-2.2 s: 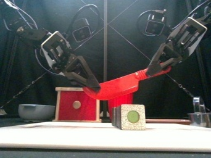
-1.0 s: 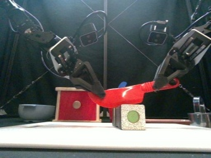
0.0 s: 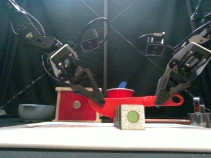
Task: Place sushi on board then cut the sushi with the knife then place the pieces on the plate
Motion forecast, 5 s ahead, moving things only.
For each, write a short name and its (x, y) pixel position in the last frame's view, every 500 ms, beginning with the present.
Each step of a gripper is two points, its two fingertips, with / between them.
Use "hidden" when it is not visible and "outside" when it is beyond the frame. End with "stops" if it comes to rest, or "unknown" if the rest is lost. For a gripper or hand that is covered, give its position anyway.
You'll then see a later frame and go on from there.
red plastic knife: (134, 105) (135, 113) (133, 114) (133, 100) (133, 93) (134, 93) (136, 102) (139, 113) (139, 109) (138, 91) (139, 87)
robot's left gripper: (94, 103)/(92, 101) (93, 110)/(92, 109) (94, 110)/(93, 110) (96, 95)/(95, 93) (93, 87)/(91, 84) (92, 94)/(90, 92) (92, 99)/(89, 97) (93, 111)/(90, 110) (91, 108)/(88, 107) (95, 85)/(92, 82) (94, 86)/(90, 82)
robot's right gripper: (156, 102)/(155, 103) (158, 112)/(157, 112) (153, 114)/(152, 114) (151, 97)/(150, 98) (156, 85)/(155, 87) (158, 91)/(157, 92) (160, 98)/(159, 99) (164, 112)/(163, 113) (163, 108)/(162, 109) (158, 85)/(157, 86) (162, 83)/(161, 84)

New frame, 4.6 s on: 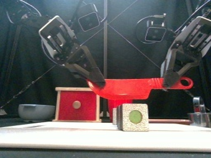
red plastic knife: (138, 87) (139, 87) (141, 91) (141, 91) (141, 90) (141, 89) (141, 90) (141, 90) (141, 90) (141, 91) (142, 94)
robot's left gripper: (95, 85)/(91, 81) (94, 86)/(90, 82) (94, 91)/(90, 87) (94, 90)/(90, 86) (94, 87)/(90, 84) (94, 88)/(90, 84) (94, 91)/(90, 88) (94, 91)/(90, 88) (95, 91)/(91, 89) (95, 91)/(91, 88) (95, 93)/(91, 90)
robot's right gripper: (158, 84)/(157, 86) (162, 83)/(161, 84) (164, 87)/(163, 88) (164, 87)/(163, 89) (164, 85)/(162, 87) (163, 85)/(162, 86) (164, 86)/(162, 88) (163, 85)/(162, 87) (163, 84)/(161, 86) (163, 84)/(162, 86) (165, 89)/(164, 91)

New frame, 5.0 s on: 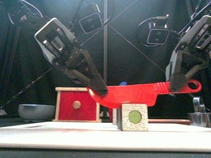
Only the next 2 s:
red plastic knife: (142, 94) (144, 104) (145, 112) (144, 102) (138, 68)
toy sushi piece with green centre: (134, 117) (135, 117) (136, 118) (137, 118) (138, 118)
robot's left gripper: (95, 93)/(91, 90) (93, 102)/(89, 100) (90, 107)/(85, 105) (89, 103)/(84, 101) (98, 71)/(93, 67)
robot's right gripper: (165, 89)/(164, 91) (171, 102)/(169, 103) (174, 108)/(173, 109) (175, 102)/(173, 103) (161, 59)/(159, 61)

